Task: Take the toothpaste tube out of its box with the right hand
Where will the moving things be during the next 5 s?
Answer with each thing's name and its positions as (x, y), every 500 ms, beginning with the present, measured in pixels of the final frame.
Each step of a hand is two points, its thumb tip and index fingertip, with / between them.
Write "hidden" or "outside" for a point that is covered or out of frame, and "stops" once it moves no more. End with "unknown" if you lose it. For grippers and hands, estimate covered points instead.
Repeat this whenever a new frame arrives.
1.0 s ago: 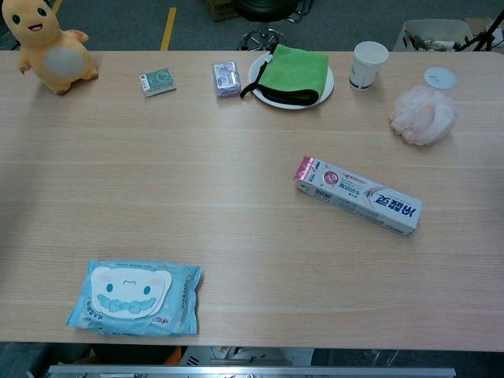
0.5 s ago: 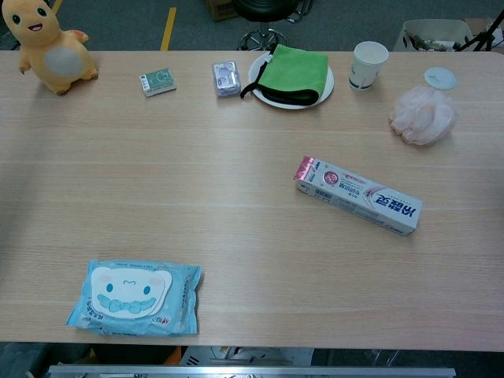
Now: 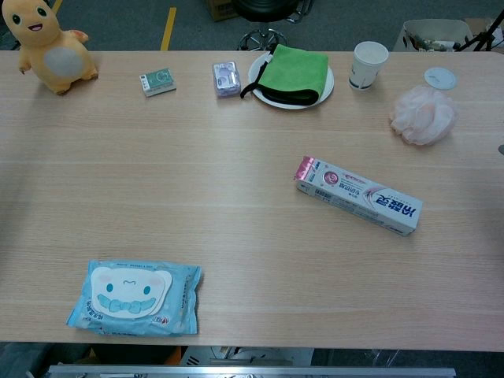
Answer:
white and pink toothpaste box: (358, 196) (358, 196) (358, 196) (358, 196) (358, 196) (358, 196) (358, 194) (361, 185) (375, 164) (386, 161) (403, 156)
right robot hand: (500, 149)/(502, 106) (457, 186)/(450, 139) (417, 213)/(406, 163) (396, 220)/(385, 169) (389, 226)/(378, 177) (380, 228)/(373, 181) (375, 225)/(371, 179) (374, 218)/(373, 170) (381, 198)/(384, 149) (399, 192)/(394, 143) (421, 179)/(404, 135)

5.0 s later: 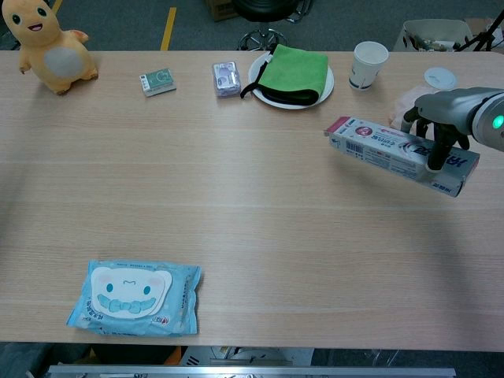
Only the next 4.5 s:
white and pink toothpaste box: (403, 156) (413, 168) (429, 191) (418, 176) (414, 178) (416, 191) (413, 223) (413, 230) stops
white toothpaste tube: hidden hidden hidden (333, 163) (304, 166) stops
right robot hand: (421, 179)/(404, 135) (435, 188)/(411, 146) (458, 208)/(426, 169) (447, 195)/(414, 154) (443, 198)/(409, 155) (445, 212)/(412, 168) (435, 202)/(394, 140) (446, 184)/(416, 110) (470, 181)/(446, 102) outside

